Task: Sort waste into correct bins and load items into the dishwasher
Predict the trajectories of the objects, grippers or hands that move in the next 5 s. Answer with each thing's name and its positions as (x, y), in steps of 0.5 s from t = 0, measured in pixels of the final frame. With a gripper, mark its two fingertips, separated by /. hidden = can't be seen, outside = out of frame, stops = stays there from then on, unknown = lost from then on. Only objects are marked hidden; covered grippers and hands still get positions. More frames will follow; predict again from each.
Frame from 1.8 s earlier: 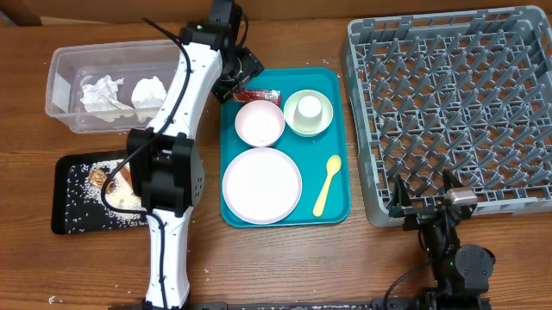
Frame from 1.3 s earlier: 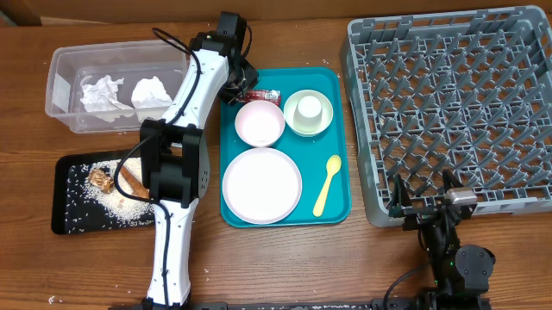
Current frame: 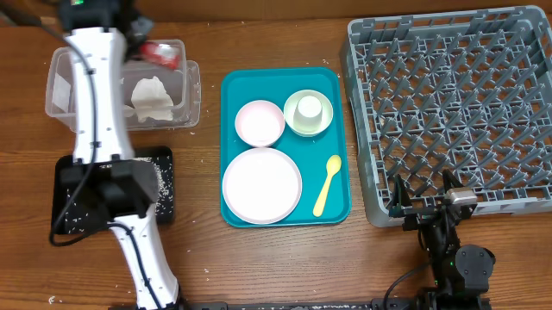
red wrapper: (155, 53) (140, 90) stops
robot's left gripper: (126, 49)/(129, 44) (83, 90)/(108, 53) (65, 107)/(91, 70) (52, 114)/(75, 75) stops
robot's right gripper: (398, 175)/(444, 170) (398, 175)/(444, 170) (398, 175)/(444, 170) (386, 180)/(429, 163) (391, 237)/(412, 186) (396, 186)/(427, 149) (332, 124)/(361, 106) (288, 113)/(325, 98) (286, 98)/(323, 86) (290, 98)/(324, 95) (292, 108)/(326, 107)

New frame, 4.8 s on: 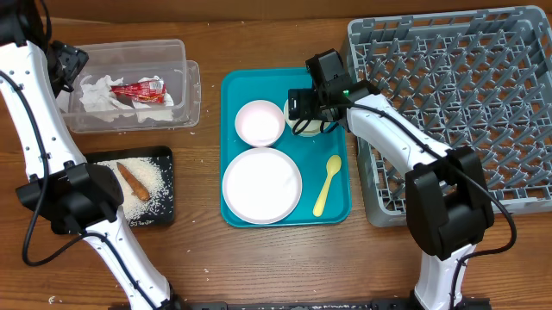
small white cup: hidden hidden hidden (423, 46) (489, 78) (537, 117) (542, 136) (534, 142) stops
robot's right gripper: (291, 106)/(325, 104) (294, 111)/(324, 111) (297, 107)/(323, 108) (364, 40)/(392, 47) (502, 54)/(527, 74) outside outside (533, 96)/outside (349, 48)/(386, 55) (237, 123)/(272, 114) (216, 141)/(243, 129)

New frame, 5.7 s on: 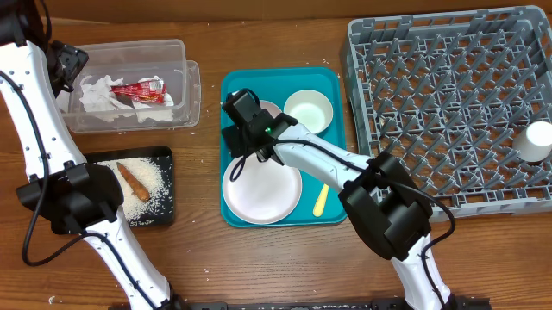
pink bowl: (260, 123) (258, 118) (256, 112) (338, 49) (378, 39) (420, 33) (464, 29) (484, 26) (479, 30) (488, 44) (496, 56)
robot's right gripper: (230, 139)/(250, 131) (240, 135)/(241, 134) (229, 125)/(229, 124) (317, 41)/(317, 41) (391, 18)/(391, 18) outside (495, 0)/(495, 0) (503, 3)/(503, 3) (487, 9)/(487, 9) (510, 22)/(509, 24) outside

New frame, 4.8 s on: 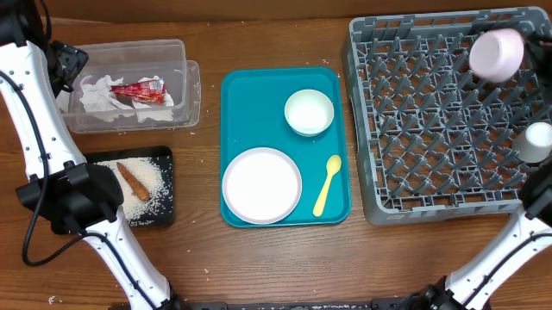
pale green bowl: (309, 113) (309, 113) (309, 113) (309, 113) (309, 113) (308, 114) (379, 60) (470, 56) (470, 63) (473, 73) (478, 86)
robot's right gripper: (531, 35)/(529, 41) outside outside/(494, 15) (296, 65)/(324, 65) (270, 118)/(292, 116) (285, 117)/(286, 117) (347, 44)/(347, 44) (493, 40)/(493, 40) (472, 49)/(472, 49) (484, 59)/(484, 61) (533, 71)/(539, 82)

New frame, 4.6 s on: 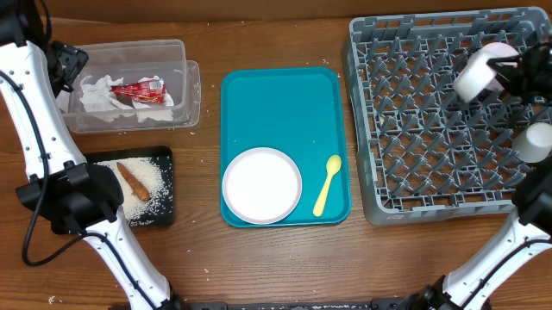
pale green bowl: (475, 75) (479, 88) (483, 101) (485, 107) stops
pale pink plate: (261, 185) (261, 185) (261, 185) (261, 185) (261, 185) (261, 185) (261, 185) (318, 126) (375, 66) (420, 21) (417, 29)
robot's right gripper: (490, 62)/(490, 66) (550, 69)/outside (539, 55)/(550, 70) (297, 80)/(341, 83) (274, 139)/(308, 129) (288, 164)/(311, 155) (294, 171)/(303, 168) (306, 149)/(306, 149) (415, 58)/(415, 58) (466, 28)/(466, 28) (457, 45)/(457, 45)

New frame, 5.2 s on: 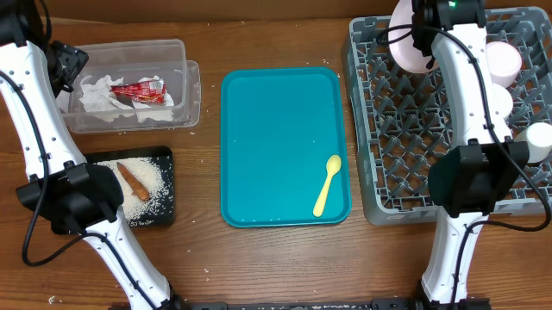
pale pink plate: (417, 32) (408, 38) (402, 49) stops
robot's right gripper: (455, 47)/(455, 47) (443, 50)/(443, 50) (423, 59)/(437, 62) (400, 32)/(448, 51) (346, 83)/(387, 95) (304, 146)/(344, 156) (311, 158)/(345, 169) (313, 162)/(346, 169) (315, 179)/(343, 186) (317, 182)/(336, 186) (328, 188)/(330, 188)

